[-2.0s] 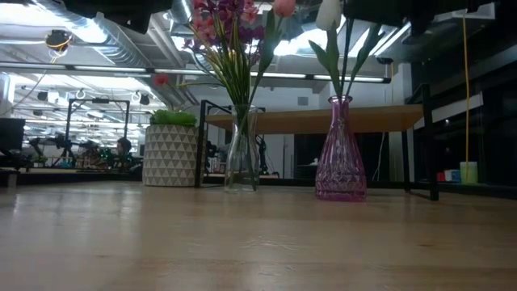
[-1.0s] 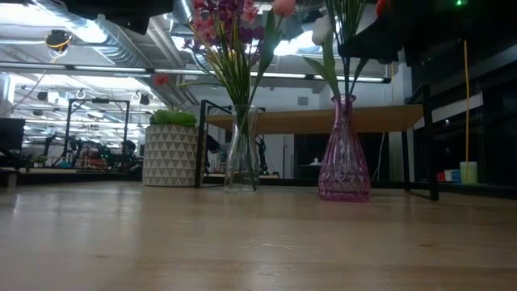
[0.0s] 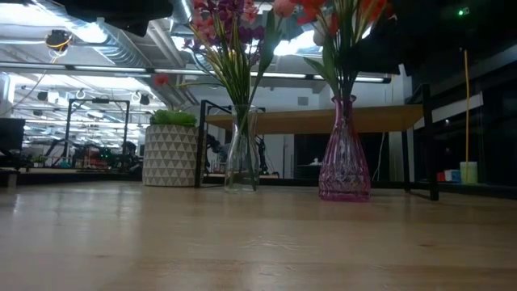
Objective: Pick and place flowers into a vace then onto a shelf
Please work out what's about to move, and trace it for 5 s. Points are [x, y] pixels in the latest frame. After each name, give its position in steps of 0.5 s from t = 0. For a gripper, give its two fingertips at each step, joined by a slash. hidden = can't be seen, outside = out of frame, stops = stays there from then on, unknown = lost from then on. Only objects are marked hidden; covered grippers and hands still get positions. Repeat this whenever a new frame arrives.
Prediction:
robot's left gripper: [169, 11]/[169, 11] [165, 23]/[165, 23] [173, 28]/[173, 28] [157, 29]/[157, 29] [150, 65]/[150, 65] [161, 75]/[161, 75] [161, 74]/[161, 74] [161, 74]/[161, 74] stops
robot's right gripper: [337, 56]/[343, 62] [347, 53]/[351, 62] [362, 55]/[364, 63] [396, 33]/[395, 44] [404, 61]/[404, 73] [381, 89]/[382, 98] [364, 99]/[366, 106] [357, 105]/[359, 112] [338, 115]/[342, 119] [330, 109]/[335, 115] [322, 108]/[327, 112]

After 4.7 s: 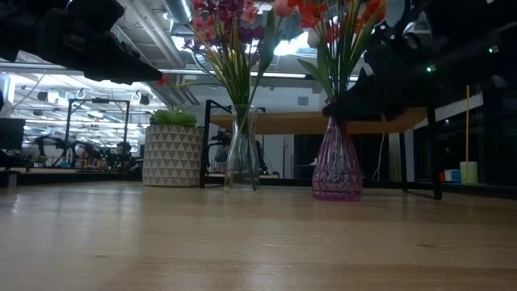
purple glass vase: [338, 154] [340, 143] [343, 132] [346, 94] [349, 51] [359, 56] [362, 69] [359, 80] [361, 83] stops
orange flower bunch: [340, 65] [342, 51] [343, 37] [344, 20] [345, 3] [356, 2] [361, 8] [360, 16] [361, 22] [361, 27] [361, 28]
white tulip: [327, 88] [329, 75] [332, 62] [336, 37] [341, 9] [352, 11] [356, 22] [355, 34] [356, 39] [357, 44] [357, 45]
robot's right gripper: [325, 110]/[331, 115] [323, 109]/[326, 111] [324, 86]/[326, 90] [342, 50]/[342, 57] outside/[333, 2] [349, 15]/[353, 19] [352, 28]/[356, 31] [352, 43]/[357, 46] [352, 55]/[357, 57] [352, 57]/[359, 60] [349, 55]/[362, 61]

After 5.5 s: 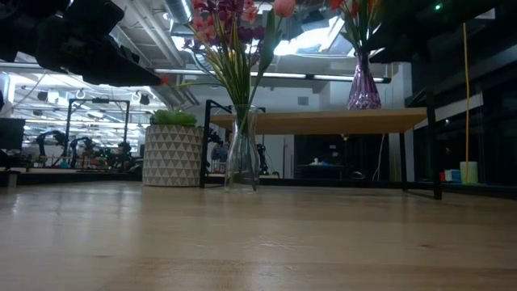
clear glass vase: [242, 150] [242, 150] [242, 150] [242, 150] [242, 150] [242, 150] [242, 150] [243, 150] [244, 150] [242, 148] [228, 134]
purple and pink flower bunch: [230, 65] [230, 65] [230, 65] [230, 65] [230, 65] [230, 65] [230, 65] [231, 65] [233, 64] [234, 61] [230, 45]
pink tulip: [261, 73] [261, 73] [261, 73] [261, 73] [261, 73] [261, 73] [261, 73] [261, 73] [261, 72] [261, 68] [254, 54]
robot's left gripper: [159, 82]/[159, 82] [159, 82]/[159, 82] [160, 80]/[159, 80] [165, 83]/[156, 78] [167, 86]/[159, 78] [195, 97]/[194, 90] [223, 117]/[228, 113] [237, 122]/[242, 117] [247, 122]/[254, 118] [249, 124]/[253, 122] [239, 111]/[239, 106]
robot's right gripper: [361, 46]/[372, 56] [369, 36]/[373, 43] [364, 21]/[364, 21] [328, 40]/[328, 41] [310, 54]/[310, 54] [295, 62]/[295, 62] [296, 68]/[296, 68] [298, 74]/[298, 74] stops

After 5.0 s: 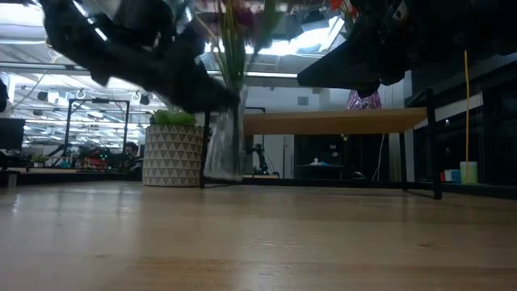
clear glass vase: [228, 134] [228, 94] [233, 61] [253, 64] [264, 78] [262, 82] [263, 80] [264, 84] stops
purple and pink flower bunch: [230, 45] [225, 21] [226, 3] [245, 6] [256, 18] [256, 24] [255, 23] [255, 28] [256, 33] stops
pink tulip: [254, 54] [244, 26] [239, 4] [260, 9] [273, 23] [271, 28] [271, 27] [274, 33] [276, 38] stops
robot's left gripper: [239, 111]/[239, 106] [221, 52]/[220, 42] [236, 30]/[236, 22] [256, 40]/[258, 33] [267, 56]/[270, 51] [264, 60]/[267, 56] [264, 58]/[268, 53] [266, 65]/[270, 61] [266, 70]/[271, 65] [264, 68]/[269, 62] [240, 53]/[242, 47]

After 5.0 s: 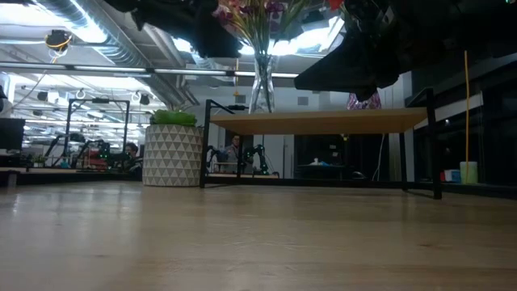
robot's left gripper: [241, 54]/[243, 48] [214, 39]/[214, 37] [165, 32]/[165, 32] [138, 43]/[138, 43] [144, 63]/[144, 62] stops
robot's right gripper: [296, 81]/[296, 81] [296, 70]/[296, 71] outside [344, 26]/[344, 26] [392, 25]/[392, 25] [411, 44]/[411, 45] [428, 38]/[427, 38] [424, 44]/[424, 44] [424, 44]/[424, 44] [425, 50]/[425, 51] [422, 53]/[421, 53]

